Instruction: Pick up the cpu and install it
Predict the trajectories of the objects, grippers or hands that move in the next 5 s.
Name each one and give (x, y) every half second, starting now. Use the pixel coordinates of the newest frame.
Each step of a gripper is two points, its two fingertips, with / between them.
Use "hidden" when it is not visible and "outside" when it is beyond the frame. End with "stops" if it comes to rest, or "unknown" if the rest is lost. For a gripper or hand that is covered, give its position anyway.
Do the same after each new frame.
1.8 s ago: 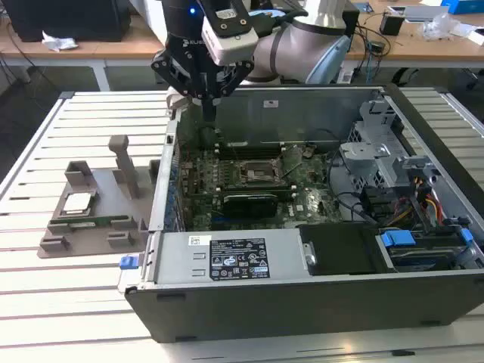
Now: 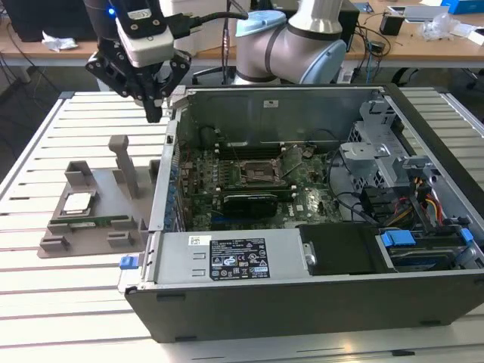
gripper: (163, 121)/(163, 121) (143, 122)/(143, 122) (135, 122)/(135, 122) (126, 122)/(125, 122) (115, 122)/(115, 122) (102, 123)/(102, 123) (90, 123)/(90, 123) (78, 123)/(78, 123) (65, 124)/(65, 124) (50, 124)/(50, 124) (38, 125)/(38, 125)

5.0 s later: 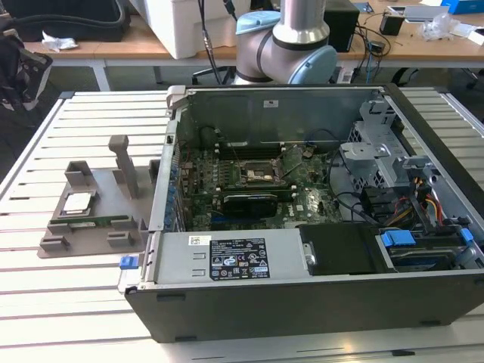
gripper: (38, 125)/(38, 125) (27, 125)/(26, 125) (17, 126)/(16, 126) (12, 126)/(12, 126) (12, 126)/(12, 126) (12, 126)/(12, 126) (14, 126)/(10, 126) (26, 125)/outside (27, 126)/outside (27, 127)/outside (31, 131)/outside

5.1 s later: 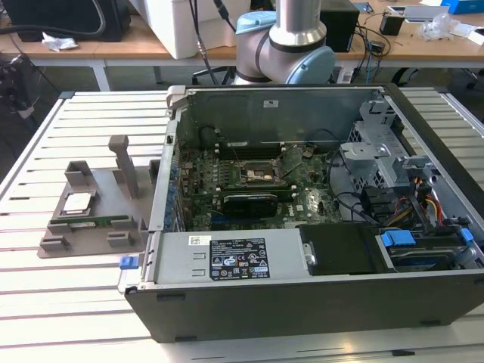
gripper: (32, 133)/outside (37, 141)/(2, 142) (42, 148)/(7, 149) (45, 153)/(11, 155) (52, 153)/(19, 154) (58, 150)/(27, 151) (62, 157)/(32, 158) (65, 161)/(35, 162) (67, 165)/(37, 166) (69, 169)/(39, 169) (71, 170)/(42, 171)

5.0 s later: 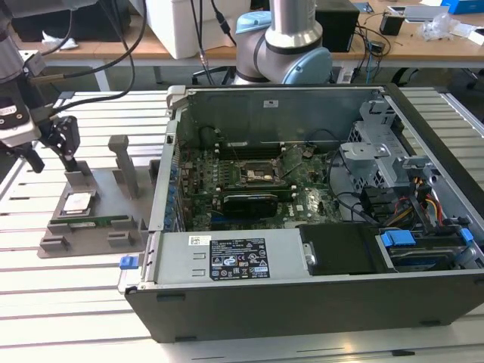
gripper: (71, 170)/(42, 171) (73, 172)/(45, 173) (75, 175)/(46, 178) (77, 177)/(48, 180) (79, 180)/(50, 183) (80, 183)/(51, 186) (80, 184)/(52, 188) (82, 187)/(53, 190) (84, 192)/(57, 195) (86, 199)/(59, 203) (91, 202)/(64, 205)

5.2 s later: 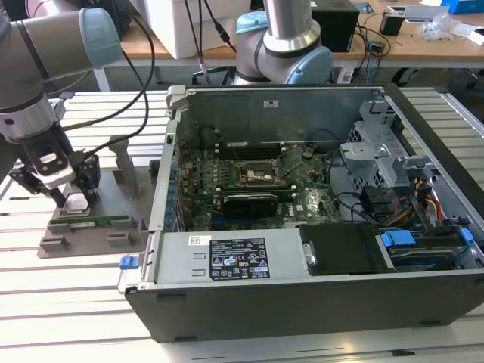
silver square CPU: (77, 202) (77, 202) (77, 202) (77, 202) (77, 202) (76, 200) (73, 195) (69, 188) (64, 179) (56, 166) (51, 158)
gripper: (91, 202)/(63, 205) (91, 205)/(64, 208) (91, 204)/(64, 208) (90, 205)/(66, 208) (90, 205)/(66, 207) (89, 203)/(65, 206) (86, 197)/(61, 200) (85, 193)/(59, 196) (80, 183)/(54, 186) (72, 168)/(45, 171) (68, 159)/(40, 162)

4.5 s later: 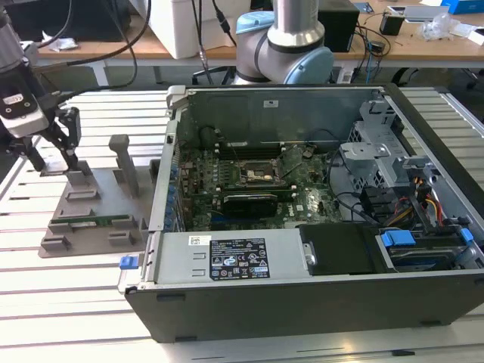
silver square CPU: (56, 166) (51, 158) (46, 149) (42, 139) (38, 132) (38, 132) (56, 131) (74, 129) (76, 121) (77, 114) (78, 106)
gripper: (72, 168)/(45, 171) (68, 159)/(40, 162) (63, 148)/(33, 151) (57, 136)/(27, 139) (56, 133)/(26, 136) (57, 133)/(26, 136) (70, 133)/(40, 136) (93, 133)/(63, 135) (89, 119)/(58, 121) (83, 104)/(51, 107) (84, 104)/(51, 106)

